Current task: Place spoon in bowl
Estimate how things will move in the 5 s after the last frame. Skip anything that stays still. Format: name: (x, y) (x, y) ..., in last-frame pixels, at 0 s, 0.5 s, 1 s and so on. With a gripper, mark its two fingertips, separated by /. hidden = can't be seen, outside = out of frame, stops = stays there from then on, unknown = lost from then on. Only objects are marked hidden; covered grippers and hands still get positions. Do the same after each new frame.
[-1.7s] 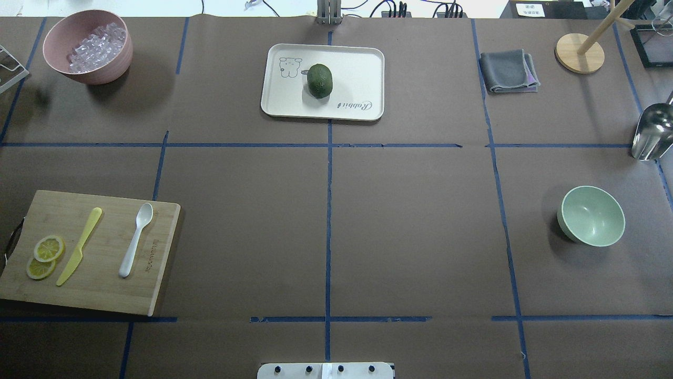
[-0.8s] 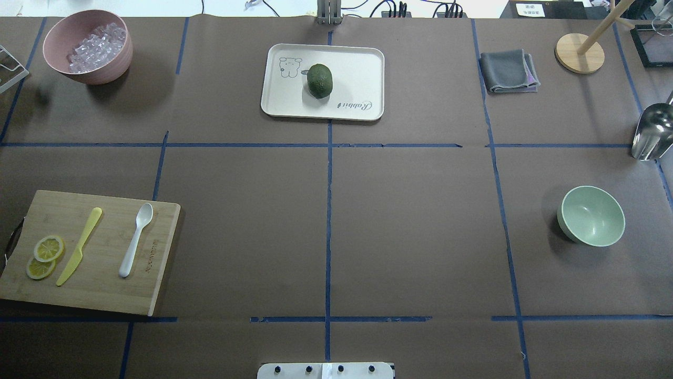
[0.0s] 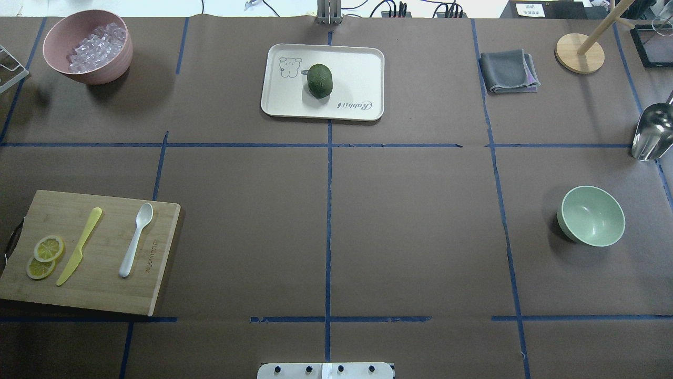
light green bowl: (591, 216) (591, 216) (591, 216) (591, 216) (591, 216) (562, 208) (518, 199) (415, 199) (349, 205) (331, 208) (330, 210)
robot's right gripper: outside outside (624, 188)/(661, 186) (597, 207)/(632, 206) (599, 219)/(625, 217) (609, 223)/(611, 222) (538, 203)/(540, 204) (439, 205)/(441, 205) (371, 210)/(373, 210) (359, 215)/(361, 215) (354, 215)/(361, 217)

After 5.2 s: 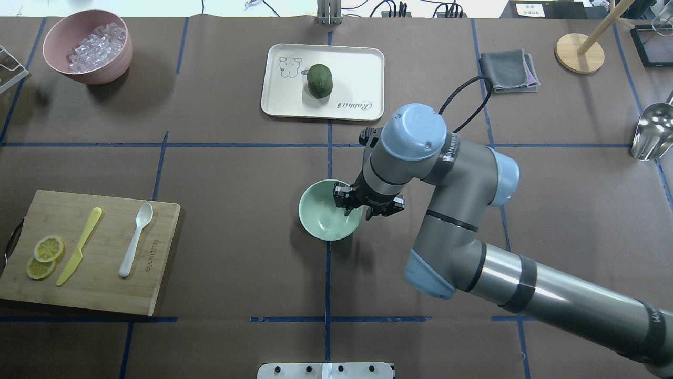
white plastic spoon: (137, 238) (137, 238) (137, 238) (137, 238) (137, 238) (137, 238) (137, 238) (137, 237) (167, 232) (237, 223) (301, 213)
robot's left gripper: outside outside/(8, 200) (42, 203)/(77, 214) (94, 212)/(130, 221) (112, 223)/(148, 234) (120, 228)/(151, 238) (128, 232)/(150, 238) (136, 235)/(142, 236) (150, 228)/(156, 230) (229, 220)/(235, 222) (304, 208)/(310, 210)
robot's right gripper: (351, 212)/(366, 215) (412, 185)/(453, 196) (525, 180)/(566, 191) (594, 187)/(637, 194) (602, 190)/(645, 196) (602, 190)/(645, 196) (602, 190)/(645, 196) (602, 190)/(645, 195) (603, 189)/(646, 195) (610, 183)/(655, 189) (611, 182)/(655, 188)

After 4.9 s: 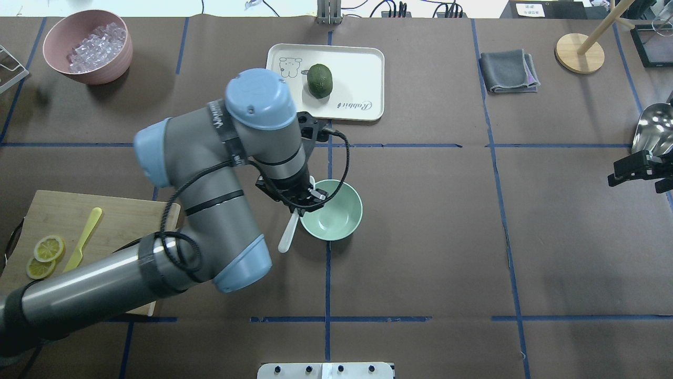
white plastic spoon: (298, 214) (317, 210) (321, 221) stops
robot's left gripper: (297, 210)/(303, 212) (317, 204)/(324, 206) (312, 201)/(333, 208) (290, 187)/(324, 197) (175, 161)/(210, 173) outside/(7, 151) outside outside outside stops
robot's right gripper: (611, 182)/(655, 188) (611, 182)/(655, 188) (611, 182)/(655, 188) (613, 183)/(657, 188) (646, 178)/outside outside outside outside outside outside outside

